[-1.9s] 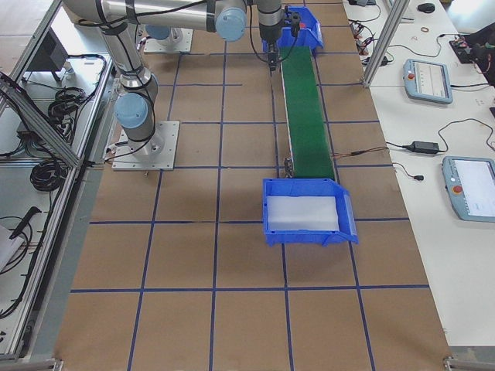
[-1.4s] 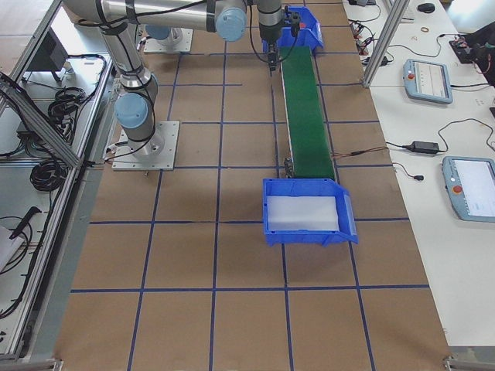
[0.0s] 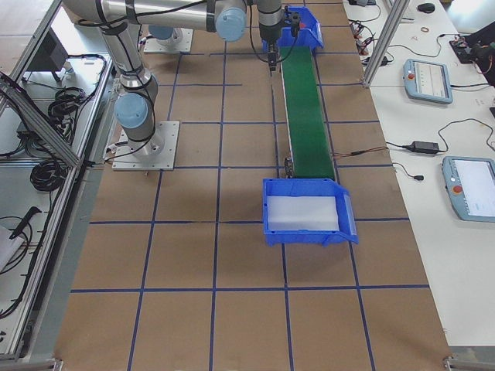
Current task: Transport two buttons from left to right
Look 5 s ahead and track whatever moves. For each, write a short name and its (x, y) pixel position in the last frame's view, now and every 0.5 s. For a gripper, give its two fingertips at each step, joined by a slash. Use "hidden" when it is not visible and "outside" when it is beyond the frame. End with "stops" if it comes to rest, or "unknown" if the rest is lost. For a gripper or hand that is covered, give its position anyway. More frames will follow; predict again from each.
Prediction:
red push button: (302, 28) (302, 28) (302, 28) (302, 28) (302, 28) (302, 27) (301, 24) (298, 18) (294, 12) (295, 26) (296, 41)
right gripper: outside outside outside (305, 26)/(305, 21) (305, 27)/(305, 23) (304, 27)/(304, 23) (301, 24)/(301, 20) (298, 17)/(298, 13) (294, 10)/(294, 7) (295, 24)/(295, 21) (296, 40)/(296, 36)

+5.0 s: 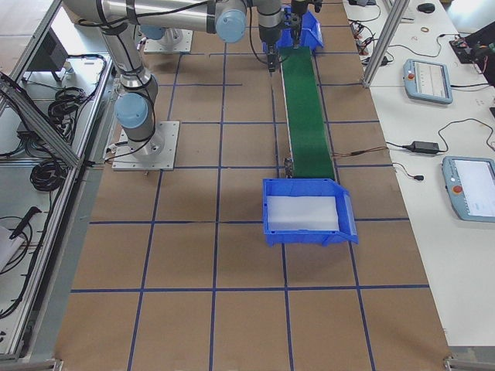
red push button: (296, 42) (297, 46) (297, 49) (297, 50) (298, 51) (298, 53) (298, 55) (299, 57) (299, 59) stops
right gripper: (296, 41)/(296, 37) (297, 45)/(297, 41) (298, 49)/(298, 44) (297, 29)/(297, 25) (296, 16)/(296, 11) (294, 19)/(294, 15) (292, 23)/(292, 19) (291, 26)/(291, 21) (293, 27)/(293, 23) stops

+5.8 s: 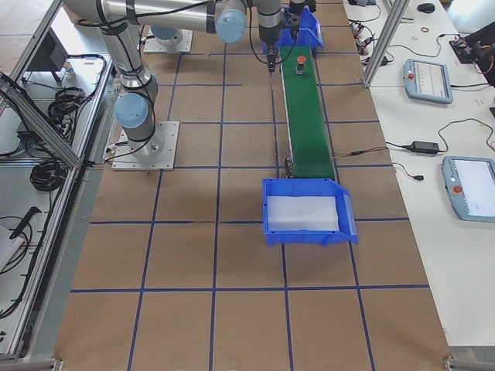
red push button: (300, 66) (300, 67) (301, 69) (301, 71) (302, 73) (302, 75) (302, 77) (302, 79) (302, 81) stops
yellow push button: hidden hidden hidden hidden (298, 19) (300, 29) (298, 39) (295, 46) (294, 50) (294, 52) hidden
right gripper: (294, 32)/(294, 28) (293, 22)/(293, 18) (292, 13)/(292, 9) (296, 14)/(296, 10) (300, 16)/(300, 12) (305, 29)/(305, 25) (303, 40)/(303, 36) (301, 47)/(301, 43) (300, 49)/(300, 45) (300, 44)/(300, 40) outside

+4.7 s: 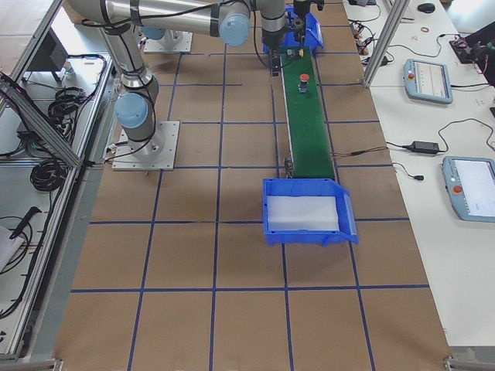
red push button: (303, 83) (303, 86) (304, 88) (304, 90) (305, 92) (305, 94) (305, 96) (305, 98) (305, 100) stops
left gripper: (275, 77)/(275, 72) (281, 82)/(281, 77) (286, 87)/(286, 82) (292, 93)/(292, 87) (298, 97)/(298, 91) (302, 97)/(302, 91) (303, 100)/(303, 93) (305, 103)/(305, 96) (306, 104)/(306, 97) stops

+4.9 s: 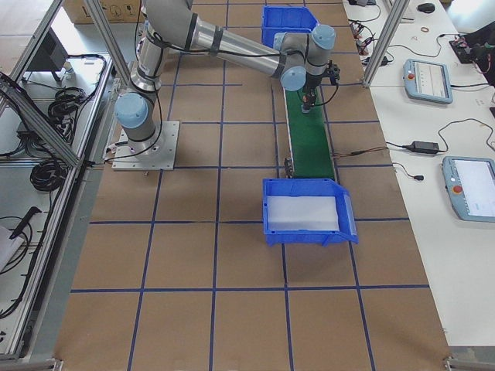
red push button: (306, 104) (307, 105) (310, 104) (306, 101) (304, 134) (302, 166) (304, 190) (306, 203) (299, 209) (299, 213) (299, 216)
yellow push button: hidden hidden hidden (298, 76) (298, 78) (298, 80) (299, 81) (299, 84) (299, 86) (300, 88) (300, 90)
left gripper: (307, 107)/(307, 100) (309, 106)/(308, 101) (312, 104)/(311, 100) (308, 101)/(307, 97) (306, 135)/(305, 130) (305, 168)/(304, 162) (308, 193)/(307, 187) (311, 206)/(309, 200) (305, 212)/(304, 206) (307, 219)/(304, 209) (310, 217)/(306, 204)

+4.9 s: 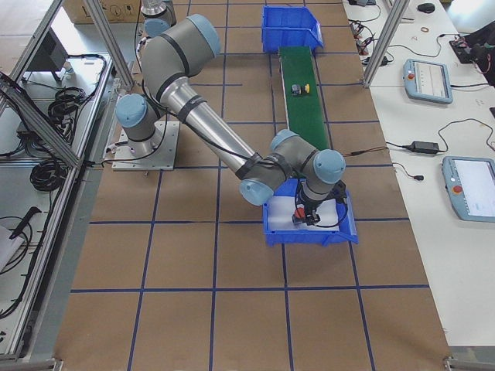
yellow push button: (300, 90) hidden hidden hidden (302, 97) (302, 99) (302, 100) (302, 102) (303, 104) stops
left gripper: (309, 224)/(304, 211) (315, 191)/(312, 180) (318, 159)/(317, 150) (311, 134)/(310, 126) (303, 109)/(302, 101) (301, 102)/(300, 95) (302, 104)/(301, 97) (301, 109)/(300, 102) (301, 112)/(300, 105) stops

